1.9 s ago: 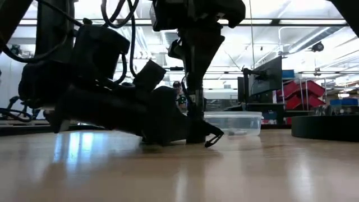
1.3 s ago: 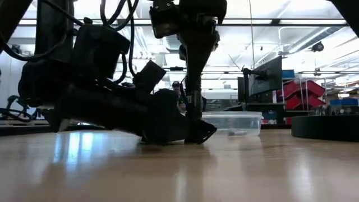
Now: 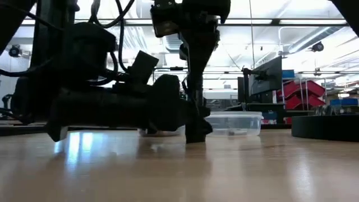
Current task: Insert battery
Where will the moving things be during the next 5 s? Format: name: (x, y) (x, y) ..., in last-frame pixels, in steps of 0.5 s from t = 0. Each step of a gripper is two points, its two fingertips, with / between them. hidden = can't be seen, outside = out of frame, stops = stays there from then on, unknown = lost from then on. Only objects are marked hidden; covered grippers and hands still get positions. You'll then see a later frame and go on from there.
left gripper: (208, 128)/(209, 113) (210, 121)/(211, 109) (210, 116)/(210, 104) (208, 114)/(209, 102) (207, 110)/(207, 102) (207, 106)/(207, 102) stops
right gripper: (194, 88)/(196, 88) (195, 88)/(196, 88) (194, 88)/(195, 87) (193, 88)/(196, 87) (190, 89)/(197, 88) (197, 85)/(197, 84) (206, 79)/(198, 79) (201, 82)/(195, 81) (196, 85)/(192, 84) (194, 86)/(191, 85) (197, 83)/(188, 82)

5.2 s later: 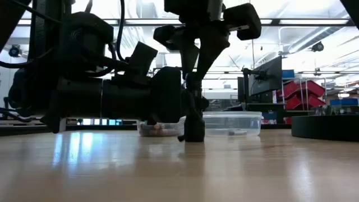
right gripper: (199, 80)/(186, 79) (195, 82)/(188, 81) (190, 83)/(191, 82) (183, 76)/(188, 76) (181, 72)/(182, 72) (187, 82)/(187, 81) (194, 91)/(191, 90) (201, 90)/(197, 88) (204, 86)/(200, 84) (201, 82)/(203, 83) (195, 85)/(202, 85)

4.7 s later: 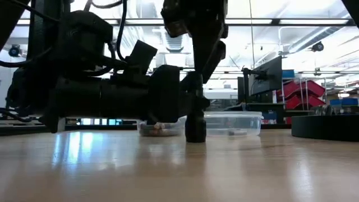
right gripper: (199, 81)/(204, 83) (192, 88)/(200, 87) (192, 88)/(199, 87) (191, 88)/(197, 86) (191, 87)/(195, 86) (193, 87)/(192, 86) stops

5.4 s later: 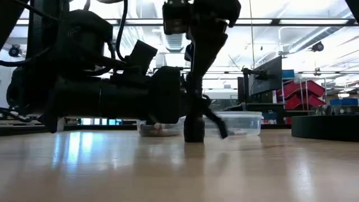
right gripper: (194, 86)/(194, 85) (193, 86)/(194, 85) (194, 87)/(191, 85) (196, 88)/(190, 85) (195, 88)/(190, 86) (194, 89)/(190, 87) (197, 91)/(191, 89) (200, 94)/(191, 91) (203, 87)/(193, 86) (204, 78)/(194, 79) (202, 79)/(193, 78)

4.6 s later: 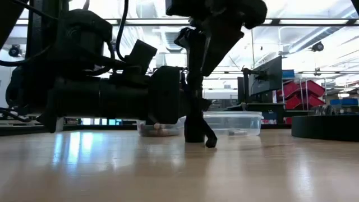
black flashlight with wrist strap: (195, 108) (195, 108) (195, 108) (195, 108) (195, 108) (195, 108) (195, 108) (195, 108) (192, 108) (187, 108) (181, 108)
left gripper: (209, 104)/(210, 103) (209, 104)/(210, 103) (209, 104)/(210, 103) (209, 104)/(210, 103) (209, 104)/(210, 103) (209, 104)/(210, 103) (209, 104)/(210, 103) (209, 104)/(210, 103) (205, 104)/(206, 103) (200, 104)/(201, 102) (194, 104)/(195, 102)
right gripper: (205, 76)/(194, 77) (201, 80)/(193, 78) (195, 83)/(191, 81) (193, 88)/(191, 85) (192, 88)/(192, 86) (192, 87)/(193, 86) (192, 87)/(195, 86) (192, 87)/(196, 86) (190, 86)/(192, 85) (186, 85)/(185, 84) (182, 84)/(177, 82)

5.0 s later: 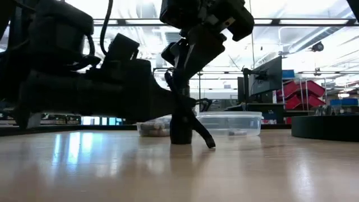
black flashlight with wrist strap: (181, 108) (177, 108) (173, 108) (165, 108) (163, 108) (161, 108) (161, 108) (157, 108) (149, 108) (144, 109) (142, 109)
left gripper: (194, 104)/(195, 102) (190, 103)/(191, 102) (186, 103)/(187, 101) (178, 102)/(179, 100) (176, 102)/(177, 100) (173, 102)/(174, 100) (173, 102)/(174, 100) (169, 103)/(170, 101) (162, 104)/(163, 103) (156, 105)/(158, 104) (155, 105)/(156, 104)
right gripper: (182, 84)/(177, 82) (176, 82)/(172, 81) (170, 81)/(167, 80) (161, 79)/(159, 78) (159, 78)/(158, 77) (157, 76)/(156, 76) (158, 75)/(157, 76) (152, 75)/(155, 77) (144, 80)/(150, 81) (140, 85)/(146, 86) (153, 107)/(156, 107)

